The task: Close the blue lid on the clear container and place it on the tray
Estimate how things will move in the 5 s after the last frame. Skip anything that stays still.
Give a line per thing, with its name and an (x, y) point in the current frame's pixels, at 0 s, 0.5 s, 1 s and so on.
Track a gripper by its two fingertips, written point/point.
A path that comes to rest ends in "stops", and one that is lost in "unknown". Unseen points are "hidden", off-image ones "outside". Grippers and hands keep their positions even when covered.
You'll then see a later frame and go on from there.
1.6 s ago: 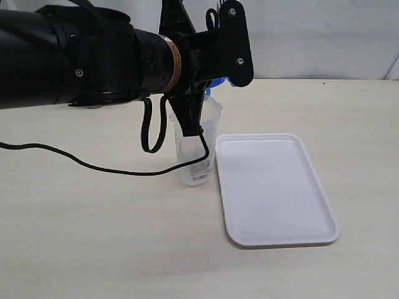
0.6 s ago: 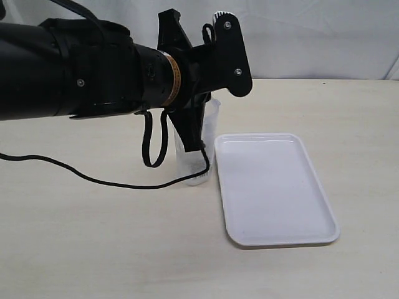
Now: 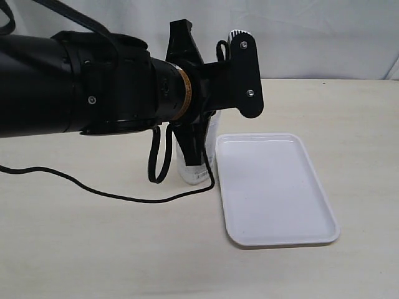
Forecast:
robot's left gripper: (212, 99)/(212, 100) (206, 117)/(206, 118) (206, 120)/(207, 121) (212, 124)/(212, 126) (211, 124)/(212, 126) (208, 125)/(209, 126) (208, 123)/(209, 128) (208, 119)/(211, 138) (209, 113)/(212, 133) (198, 85)/(210, 118) (146, 41)/(146, 41)

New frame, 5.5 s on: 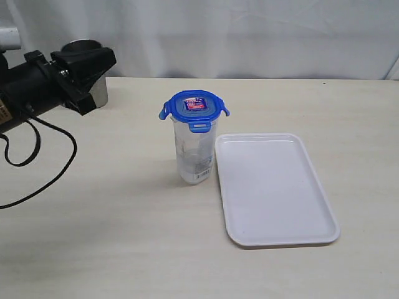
robot's left gripper: (115, 56)/(115, 56) (139, 95)/(139, 95) (149, 102)/(149, 103) (162, 102)/(162, 102) (160, 103)/(160, 103) (156, 86)/(156, 86) (162, 96)/(162, 96) (164, 98)/(164, 98) (169, 107)/(169, 107) (171, 115)/(171, 115) (152, 99)/(152, 99)
robot's right gripper: outside outside outside outside (272, 95)/(274, 94) (266, 110)/(266, 109) (229, 118)/(229, 117) (217, 120)/(218, 119) (221, 113)/(222, 112) (224, 115)/(225, 113) (224, 116)/(225, 115)

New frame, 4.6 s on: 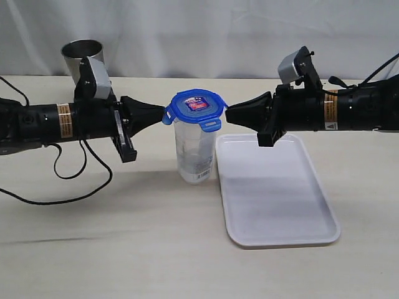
robot's left gripper: (167, 114)/(167, 114) (154, 102)/(154, 102) (154, 102)/(154, 102) (154, 101)/(154, 101) (146, 97)/(147, 97) (145, 95)/(145, 95) (146, 99)/(146, 99) (143, 123)/(143, 123) (169, 137)/(178, 156) (187, 121)/(208, 155) (192, 124)/(212, 155)
robot's right gripper: (224, 115)/(225, 113) (225, 113)/(226, 112) (226, 105)/(227, 104) (232, 106)/(233, 105) (227, 78)/(229, 76) (173, 78)/(175, 77) (186, 105)/(188, 104) stops

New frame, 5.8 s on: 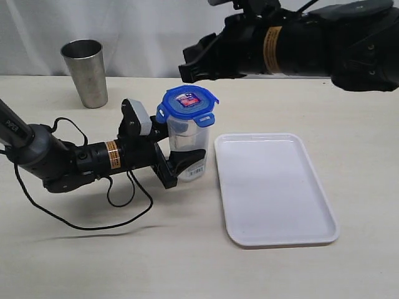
blue lid: (188, 105) (189, 110) (190, 113) stops
clear plastic container: (189, 139) (190, 144) stops
robot's left gripper: (190, 128)/(206, 153) (193, 135)/(206, 163) stops
robot's right gripper: (183, 56)/(199, 48) (198, 65)/(220, 58) (150, 109)/(175, 97) (154, 126)/(176, 111) (159, 130)/(176, 114) (160, 132)/(174, 114) (162, 132)/(174, 112) (156, 138)/(168, 119) (149, 130)/(172, 112) (152, 126)/(173, 110) (160, 133)/(174, 115)

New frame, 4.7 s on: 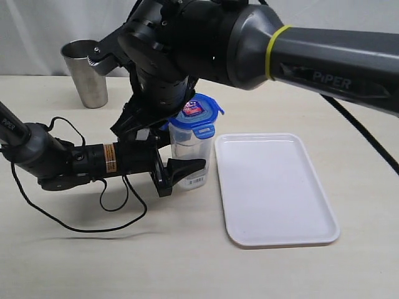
blue lid: (190, 113) (191, 113) (191, 113) (191, 113) (191, 113) (191, 112) (190, 112) (190, 111) (189, 108) (186, 107) (185, 107)
clear plastic container: (191, 147) (191, 147) (191, 147) (191, 147) (191, 147) (191, 147) (191, 147) (191, 147) (189, 145) (186, 142) (185, 141)
robot's right gripper: (153, 127)/(171, 111) (161, 137)/(174, 119) (162, 134)/(172, 118) (162, 136)/(170, 120) (151, 141)/(172, 115) (147, 115)/(164, 83) (203, 130)/(204, 102) (210, 140)/(207, 116) (201, 142)/(198, 119) (197, 148)/(193, 126) (192, 146)/(190, 127)

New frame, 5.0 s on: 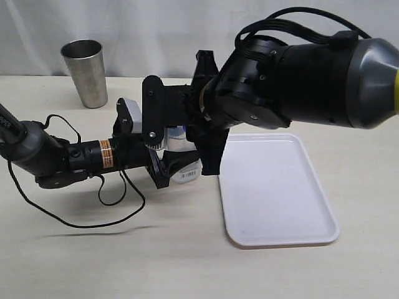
blue lid: (185, 107) (185, 108) (184, 113) (184, 118) (181, 122) (171, 120) (162, 120) (172, 125) (178, 133) (180, 138) (180, 141)
clear plastic container: (185, 141) (185, 142) (183, 146) (181, 151) (179, 154) (175, 152) (172, 149) (174, 141) (176, 140) (178, 142) (178, 143)
robot's left gripper: (189, 131)/(202, 156) (189, 132)/(202, 156) (189, 131)/(202, 156) (187, 134)/(198, 162) (188, 142)/(194, 172) (185, 141)/(192, 171) (182, 137)/(189, 166) (184, 133)/(191, 166) (184, 126)/(190, 162) (188, 131)/(192, 168) (188, 133)/(191, 169)
robot's right gripper: (192, 146)/(190, 127) (191, 146)/(189, 127) (181, 148)/(184, 122) (131, 65)/(159, 53) (189, 125)/(212, 122) (174, 133)/(196, 130) (164, 130)/(180, 132) (185, 140)/(202, 138) (206, 119)/(222, 99) (179, 135)/(179, 105) (178, 148)/(172, 120)

